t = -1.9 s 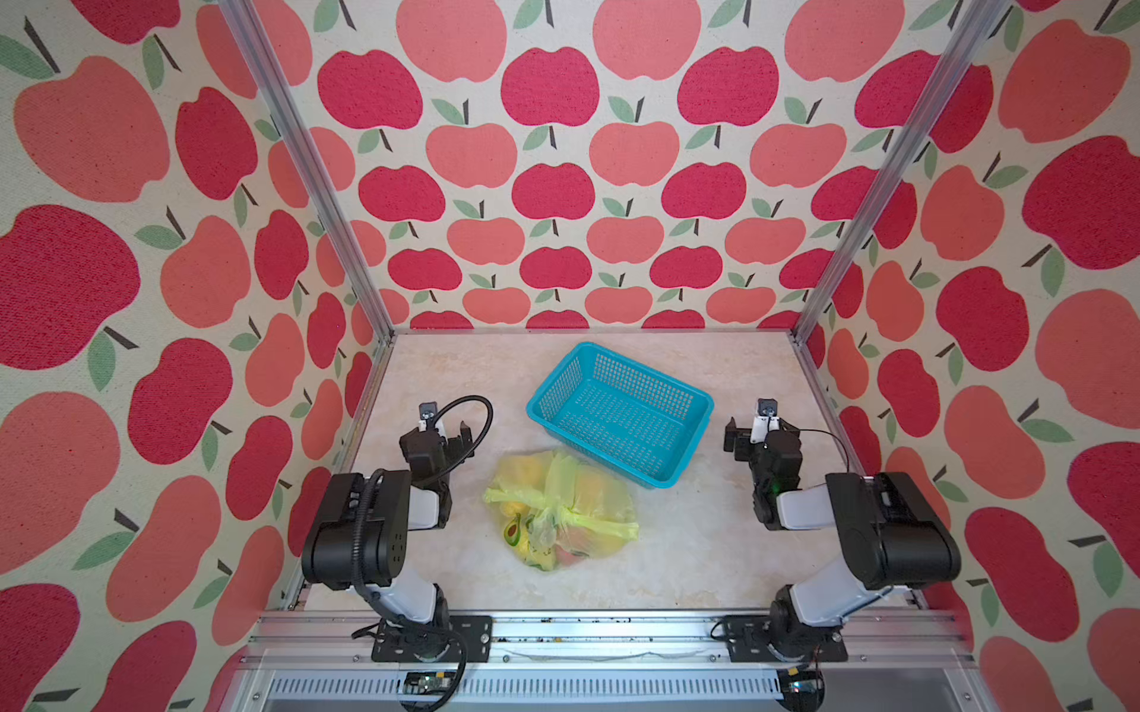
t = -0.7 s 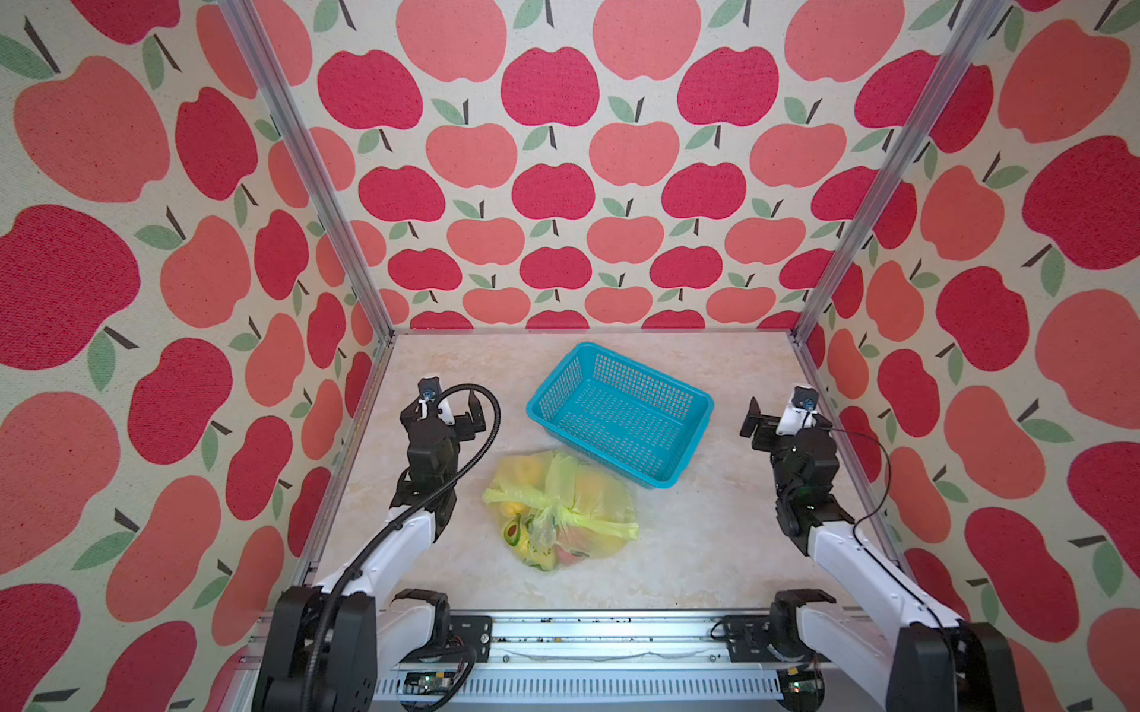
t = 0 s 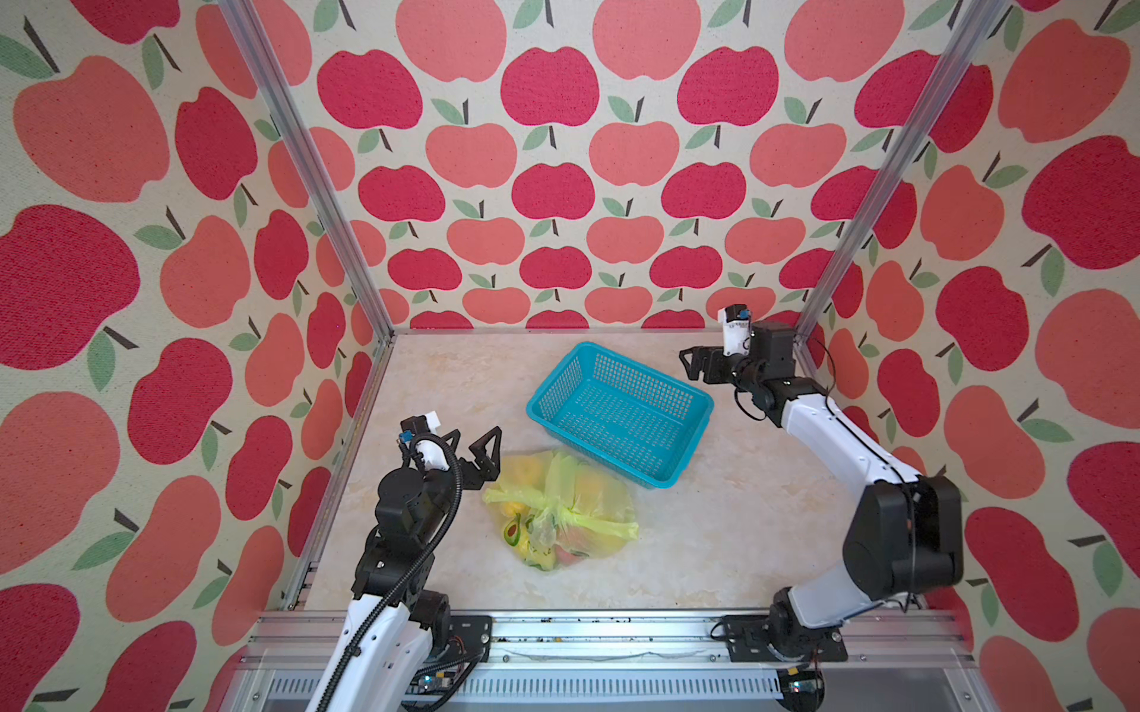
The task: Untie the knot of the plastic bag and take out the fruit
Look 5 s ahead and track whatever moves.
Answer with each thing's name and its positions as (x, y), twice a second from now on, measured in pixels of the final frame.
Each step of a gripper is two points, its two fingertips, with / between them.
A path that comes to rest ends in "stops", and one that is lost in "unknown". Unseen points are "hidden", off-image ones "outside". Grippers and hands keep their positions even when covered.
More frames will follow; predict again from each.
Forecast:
teal plastic basket: (620, 413) (622, 411) (632, 409) (670, 409) stops
yellow plastic bag: (561, 506) (561, 506) (561, 506) (561, 506) (561, 506) (561, 506) (561, 506) (561, 506) (561, 506) (556, 465) (543, 447)
red fruit: (570, 546) (570, 546) (570, 546) (570, 546) (570, 546) (570, 546) (570, 546) (570, 546) (570, 546) (565, 498) (558, 479)
robot's left gripper: (459, 432)/(498, 430) (467, 455)/(507, 450) (489, 455)/(529, 458) (485, 461)/(528, 463) (469, 461)/(514, 458) (453, 452)/(500, 446) (475, 454)/(519, 451) (475, 450)/(520, 447) stops
robot's right gripper: (681, 354)/(716, 354) (644, 370)/(677, 361) (662, 386)/(678, 383) (726, 429)/(740, 432) (739, 422)/(775, 427) (733, 429)/(775, 426) (599, 481)/(626, 449) (569, 498)/(591, 461) (552, 485)/(559, 474) (547, 420)/(547, 420) (551, 430)/(568, 413)

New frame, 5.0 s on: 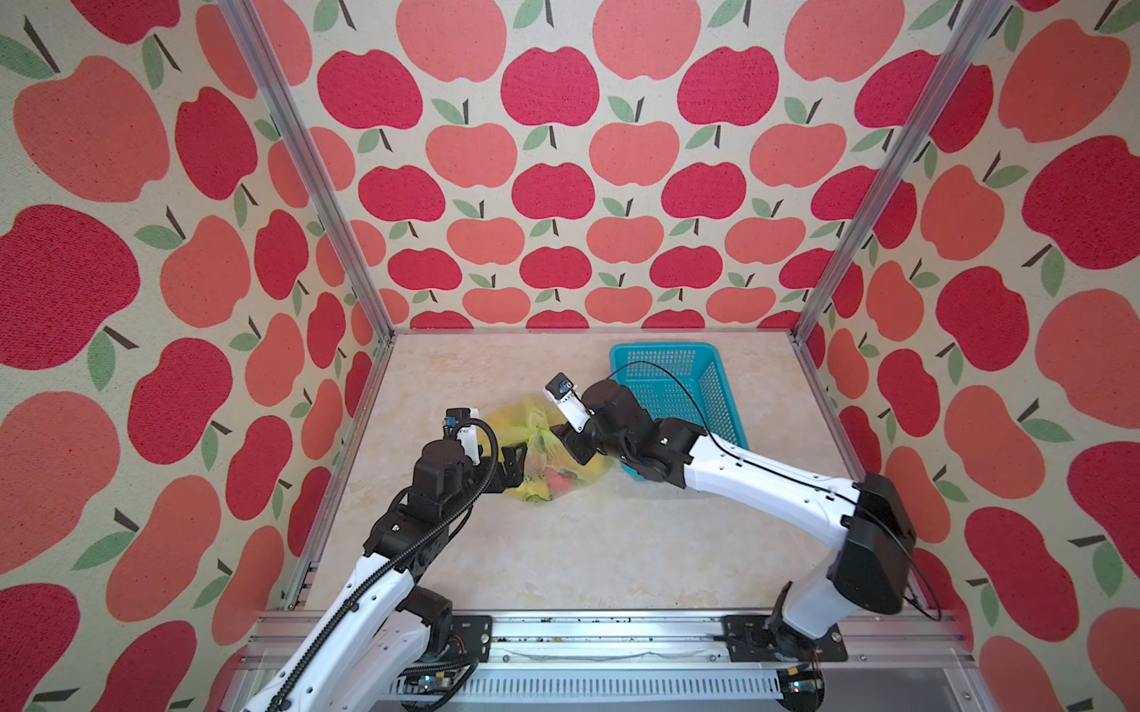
robot's left gripper: (483, 448)/(525, 446) (469, 449)/(511, 441) (470, 450)/(510, 441) (471, 450)/(512, 441) (488, 455)/(524, 447) (496, 450)/(530, 443) (495, 446)/(528, 436) (507, 435)/(509, 434) (473, 435)/(474, 435) (462, 442)/(463, 441) (453, 445)/(454, 444)
robot's right gripper: (551, 430)/(568, 413) (552, 482)/(568, 460) (550, 456)/(570, 435) (559, 448)/(560, 447) (565, 475)/(566, 474) (553, 490)/(554, 489) (555, 494)/(556, 494) (557, 491)/(558, 490) (587, 470)/(588, 469) (612, 462)/(613, 462) (630, 461)/(631, 461)

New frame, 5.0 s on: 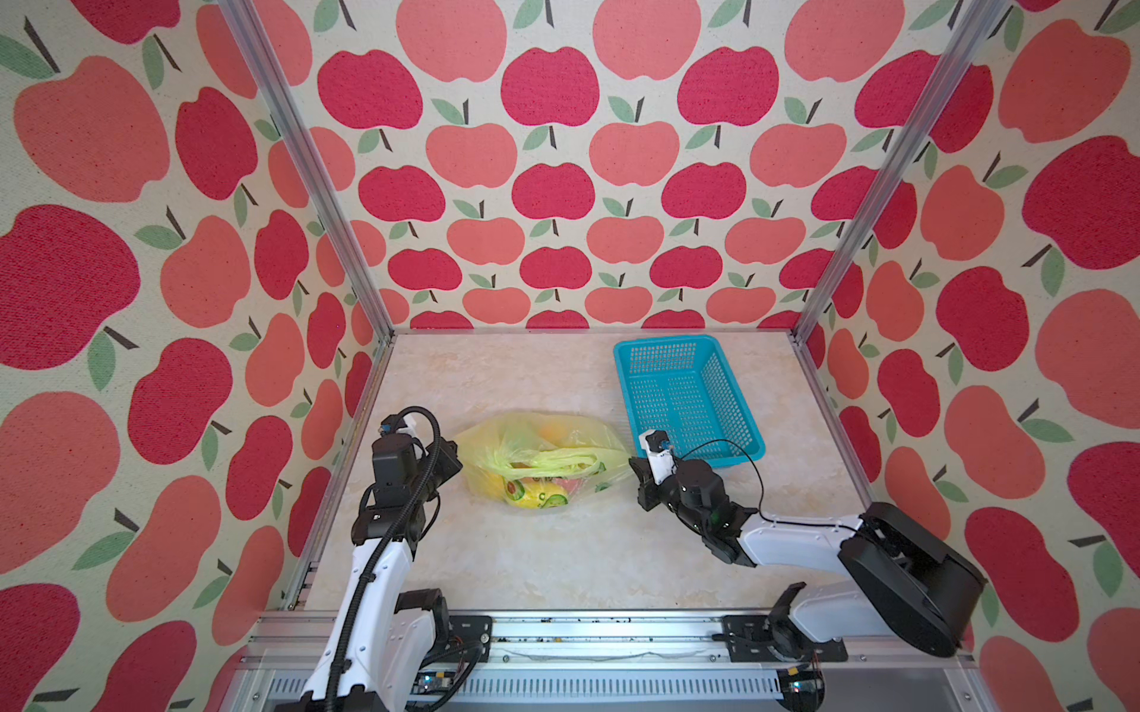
orange fruit: (552, 433) (545, 436) (541, 439) (540, 440) (540, 440) (540, 440) (540, 440) (540, 455) (546, 475) hidden hidden
robot's left gripper: (453, 445)/(454, 444) (443, 458)/(444, 456) (443, 455)/(462, 439) (453, 442)/(497, 431) (464, 467)/(508, 456) (471, 470)/(514, 463) (472, 471)/(516, 465) (483, 470)/(524, 469) (504, 466)/(546, 479) (535, 465)/(581, 497) (546, 460)/(590, 493)
robot's right gripper: (630, 461)/(631, 461) (632, 462)/(633, 462) (607, 477)/(631, 453) (579, 464)/(609, 434) (541, 495)/(564, 458) (547, 516)/(567, 470) (553, 503)/(565, 476) (606, 431)/(607, 430) (616, 414)/(617, 413) (615, 402)/(616, 402) (614, 404)/(614, 404)

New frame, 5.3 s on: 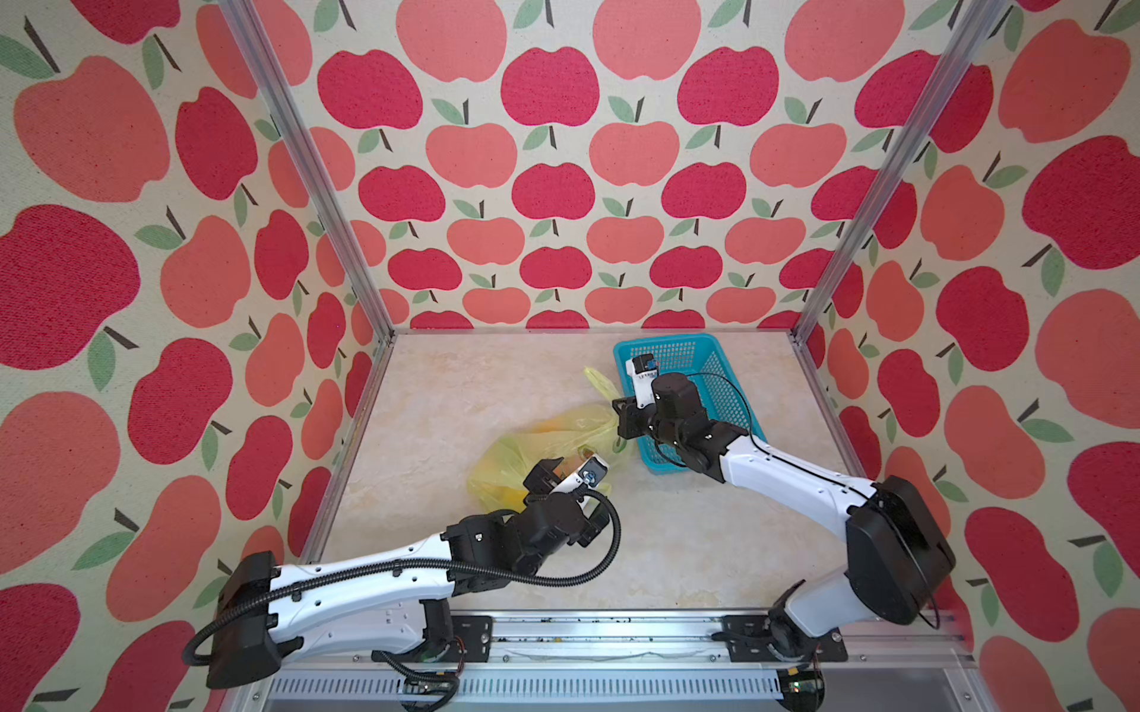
yellow plastic bag: (547, 459) (547, 459) (549, 457) (554, 455) (539, 437) (536, 437) (539, 443) (542, 450) stops
red fruit: (581, 466) (581, 466) (581, 463) hidden (554, 447) (563, 445) (572, 445) (574, 451) stops
orange fruit: hidden (555, 467) (558, 465) hidden (531, 443) (535, 439) (540, 439) (540, 454) stops
robot's left gripper: (563, 461)/(604, 499) (576, 471)/(609, 511) (569, 464)/(606, 502) (562, 425)/(567, 427) (480, 382)/(482, 382) (474, 348)/(476, 347) (523, 414)/(524, 414) (504, 448)/(508, 449) (478, 420)/(519, 426) (422, 347)/(487, 351) (482, 372)/(530, 383)
robot's right gripper: (614, 404)/(614, 403) (614, 400)/(614, 400) (617, 399)/(618, 399) (614, 398)/(615, 398) (602, 371)/(603, 371) (583, 342)/(584, 342) (554, 406)/(582, 394) (562, 407)/(587, 392) (605, 409)/(606, 408) (614, 415)/(615, 415) (614, 419)/(615, 419)

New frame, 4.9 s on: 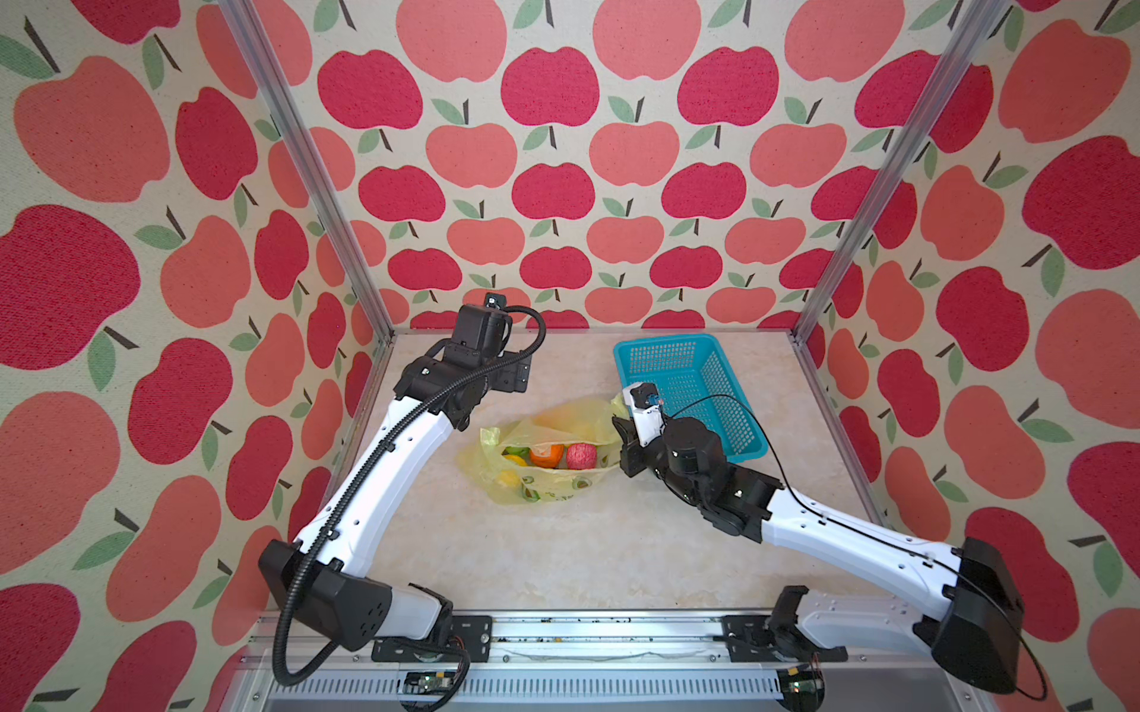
green fruit: (517, 456) hidden hidden hidden (543, 463) (541, 470) (537, 483) (533, 496) (540, 487) stops
robot's left gripper: (473, 354)/(522, 363) (516, 417)/(561, 437) (524, 427)/(567, 452) (525, 426)/(534, 430) (525, 378)/(526, 378) (517, 338)/(519, 339) (548, 376)/(550, 377) (549, 412)/(551, 413) stops
robot's right gripper: (614, 420)/(614, 419) (626, 409)/(627, 408) (626, 409)/(627, 409) (631, 416)/(637, 414) (620, 425)/(653, 412) (613, 432)/(651, 414) (595, 450)/(633, 424) (590, 450)/(627, 423) (571, 453)/(603, 429) (581, 458)/(609, 437) (586, 497)/(607, 472)

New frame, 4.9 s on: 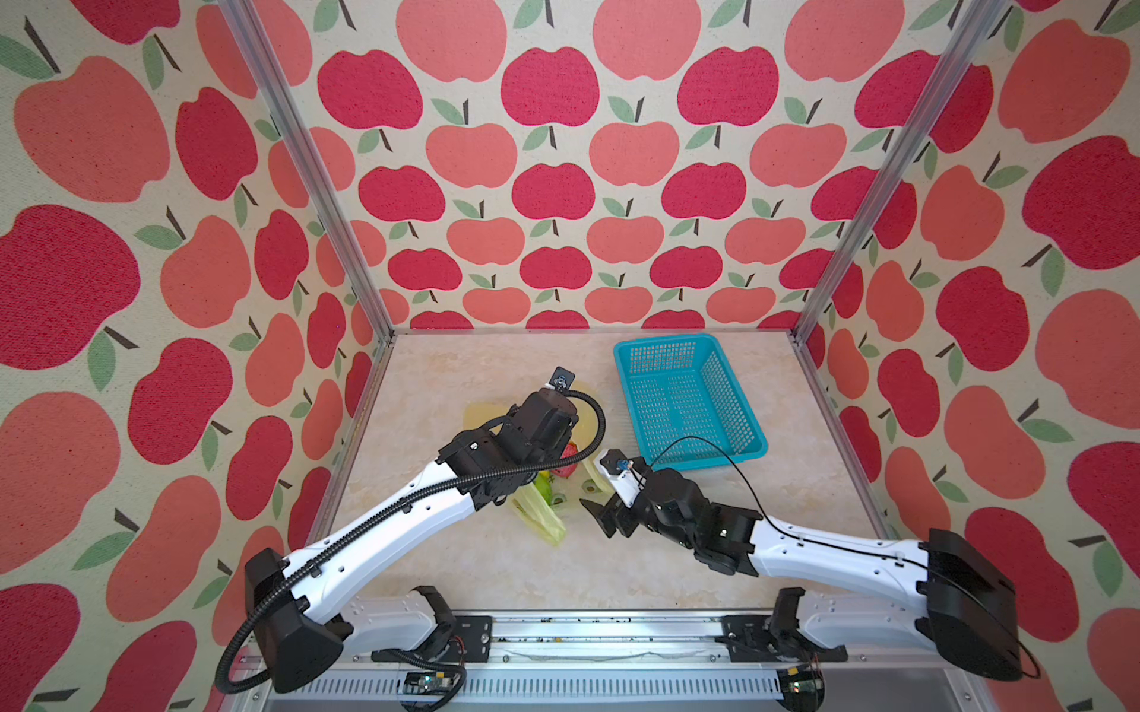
green fruit: (541, 484) (540, 486) (538, 489) (540, 488) (540, 492) (540, 493) (540, 493) hidden hidden (550, 504) (571, 495)
robot's left gripper: (545, 418)/(547, 418) (535, 419)/(545, 423) (525, 430)/(529, 431) stops
robot's right gripper: (582, 501)/(610, 466) (629, 455)/(630, 455) (643, 463)/(644, 463) (629, 477)/(663, 460) (597, 519)/(617, 489) (550, 543)/(559, 524) (540, 520)/(554, 503) (517, 504)/(548, 476) (521, 502)/(543, 483) (521, 518)/(541, 494) (549, 508)/(570, 481)

